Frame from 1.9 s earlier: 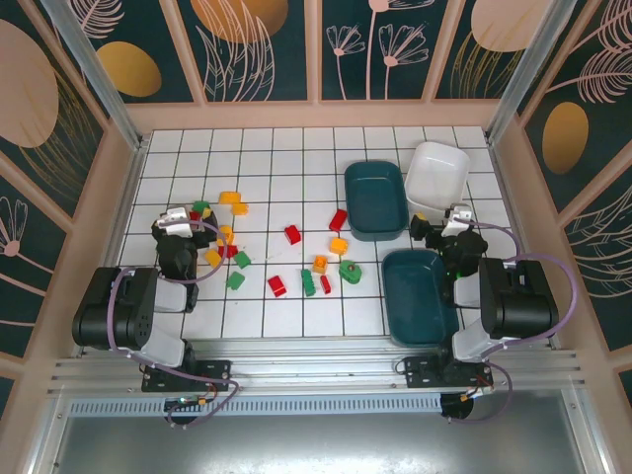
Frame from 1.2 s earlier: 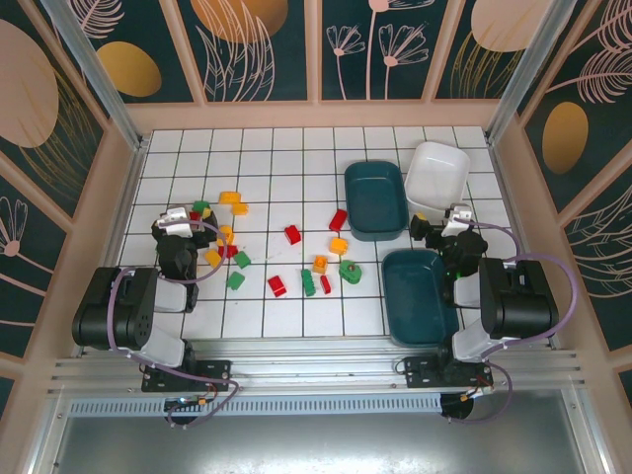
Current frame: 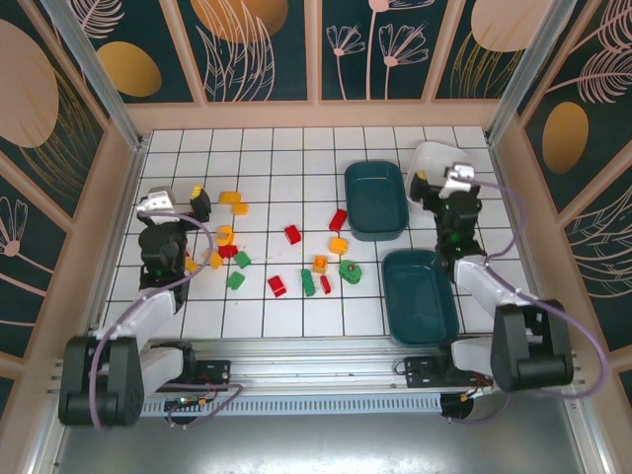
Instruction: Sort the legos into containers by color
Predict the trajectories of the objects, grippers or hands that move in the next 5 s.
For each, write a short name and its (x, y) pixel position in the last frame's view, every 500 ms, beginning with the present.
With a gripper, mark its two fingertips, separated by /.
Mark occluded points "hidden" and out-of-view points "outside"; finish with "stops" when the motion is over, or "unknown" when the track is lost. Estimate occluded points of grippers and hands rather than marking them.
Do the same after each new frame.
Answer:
teal bin: (420, 297) (420, 297) (420, 297) (418, 299) (416, 289) (354, 190) (324, 164) (313, 173) (312, 176) (312, 176) (307, 181)
robot's left gripper: (158, 193)/(195, 187) (149, 199)/(169, 179) (200, 220)/(213, 203) (200, 219)/(214, 201) (200, 221)/(213, 203) (197, 225)/(212, 206) (202, 230)/(217, 211) (203, 227)/(218, 208) (234, 207)/(250, 192) (275, 195)/(295, 188) (275, 197)/(284, 195)
robot's right gripper: (424, 173)/(461, 179) (423, 185)/(444, 196) (382, 263)/(404, 269) (380, 288)/(384, 288) (381, 275)/(383, 275) (321, 177)/(323, 177) (289, 144)/(290, 144) (284, 155)/(294, 156) (310, 165)/(324, 165) (402, 214)/(420, 219) (404, 218)/(408, 219)

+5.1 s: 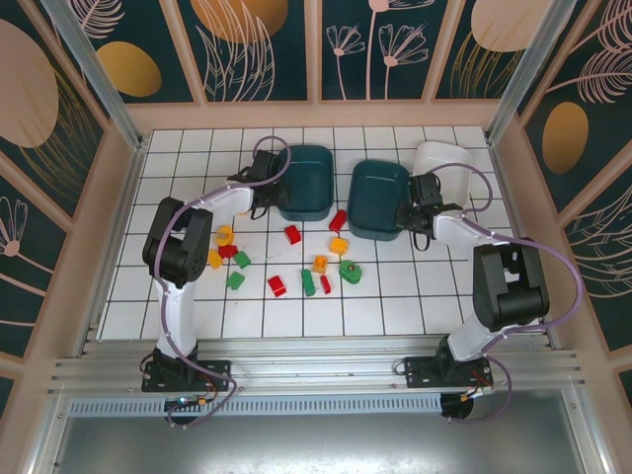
teal bin: (378, 199) (372, 180) (359, 171) (361, 182) (364, 182) (369, 182) stops
white bin: (441, 180) (441, 180) (441, 180) (441, 180) (441, 180) (441, 180) (441, 180) (447, 170) (383, 132) (258, 142) (255, 152)
robot's left gripper: (275, 195)/(281, 195) (276, 191)/(278, 191) (274, 189)/(276, 189) (273, 187)/(277, 187) (277, 186)/(286, 186) (282, 185)/(292, 185) (277, 190)/(296, 190) (235, 182)/(263, 175) (190, 211)/(216, 192) (177, 211)/(203, 189) (190, 214)/(214, 194)
robot's right gripper: (404, 217)/(408, 218) (399, 195)/(400, 196) (386, 187)/(387, 187) (385, 196)/(394, 197) (432, 171)/(451, 178) (464, 194)/(481, 204) (461, 198)/(468, 202) (464, 197)/(466, 198) (411, 161)/(413, 162) (289, 164)/(291, 165) (281, 174)/(283, 175)

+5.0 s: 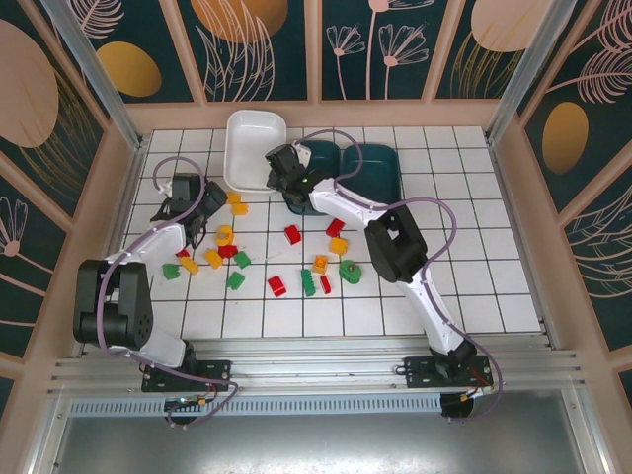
teal bin: (312, 178) (318, 177) (322, 177) (324, 177) stops
teal bin: (372, 182) (378, 182) (383, 182) stops
white bin: (255, 152) (261, 156) (267, 160) (266, 164) (263, 168) (263, 168) (266, 170) (273, 177) stops
robot's left gripper: (190, 214)/(214, 193) (196, 208)/(219, 189) (206, 204)/(228, 185) (220, 197)/(239, 182) (220, 191)/(240, 176) (225, 172)/(243, 165) (235, 178)/(244, 175) (245, 192)/(251, 190) (244, 194)/(251, 192) (244, 193)/(258, 188) (218, 169)/(246, 153)
robot's right gripper: (282, 175)/(284, 175) (290, 180)/(292, 181) (294, 180)/(296, 181) (290, 176)/(295, 178) (287, 174)/(298, 176) (389, 168)/(404, 172) (405, 191)/(416, 194) (412, 191)/(414, 191) (414, 191)/(416, 191) (407, 192)/(414, 194) (407, 177)/(424, 182)

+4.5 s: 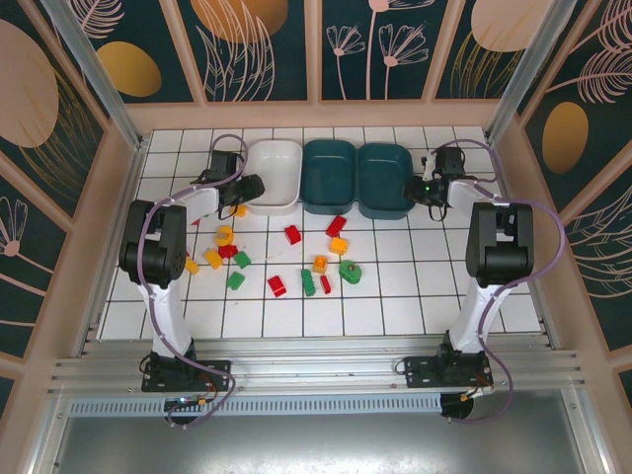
rounded green lego: (350, 272) (350, 272) (350, 272) hidden hidden hidden hidden hidden hidden (385, 192) (385, 192)
robot's left gripper: (244, 193)/(258, 188) (219, 169)/(246, 154) (218, 245)/(237, 225) (230, 237)/(247, 221) (231, 237)/(247, 220) (231, 236)/(248, 219) (235, 233)/(252, 217) (240, 240)/(256, 222) (248, 240)/(265, 223) (250, 236)/(266, 220) (258, 243)/(276, 227)
robot's right gripper: (407, 192)/(414, 194) (408, 178)/(425, 183) (348, 261)/(371, 255) (339, 272)/(361, 264) (334, 270)/(356, 262) (338, 272)/(353, 266) (344, 260)/(354, 256) (379, 182)/(391, 183) (378, 171)/(396, 173) (333, 213)/(354, 212) (313, 255)/(335, 256)

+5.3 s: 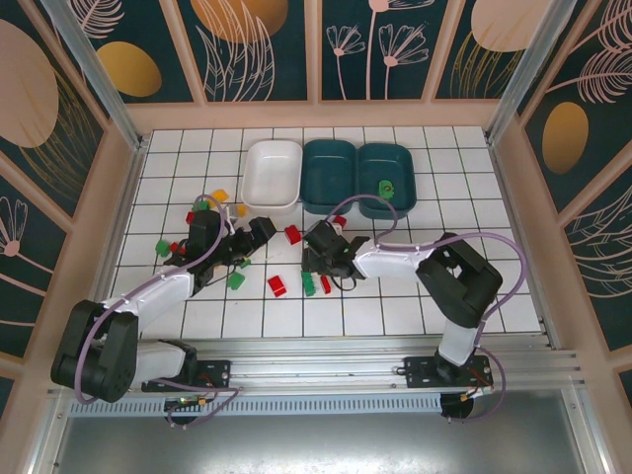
red lego brick: (292, 234) (292, 234) (292, 234) (292, 234) hidden hidden hidden (281, 187) stops
robot's left gripper: (257, 244)/(275, 228) (250, 244)/(270, 228) (227, 250)/(251, 232) (228, 244)/(252, 225) (234, 240)/(252, 224) (228, 238)/(247, 222) (220, 256)/(240, 235) (222, 253)/(242, 233) (264, 250)/(281, 236) (278, 237)/(294, 226) (252, 243)/(272, 227)
robot's right gripper: (310, 261)/(329, 262) (310, 224)/(320, 224) (318, 168)/(333, 170) (305, 184)/(325, 183) (284, 234)/(304, 228) (289, 232)/(298, 229) (275, 178)/(284, 176) (271, 177)/(289, 173) (322, 224)/(348, 221) (330, 244)/(351, 243) (333, 221)/(345, 221)

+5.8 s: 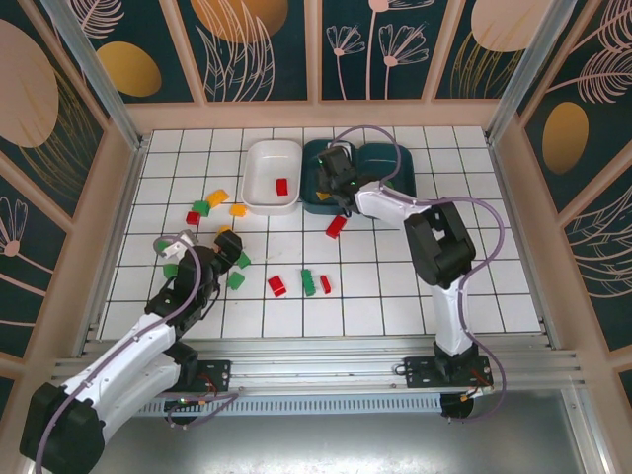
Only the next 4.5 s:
long green lego: (308, 282) (308, 282) hidden hidden hidden (387, 185) stops
wide red lego: (276, 286) (276, 286) (276, 286) (276, 286) (276, 286) (276, 286) (276, 286) (276, 287) (279, 283) (283, 276)
robot's left gripper: (209, 257)/(231, 236) (217, 256)/(241, 235) (231, 253)/(254, 233) (233, 249)/(255, 230) (233, 248)/(258, 231) (255, 240)/(276, 229) (261, 271)/(284, 255) (267, 287)/(285, 276) (269, 285)/(279, 281) (284, 227)/(294, 223)
robot's right gripper: (324, 176)/(344, 175) (299, 240)/(310, 237) (296, 273)/(312, 267) (303, 274)/(310, 272) (362, 187)/(370, 188) (387, 171)/(398, 173) (371, 181)/(389, 183) (376, 207)/(394, 209) (382, 206)/(400, 209) (371, 211)/(388, 213)

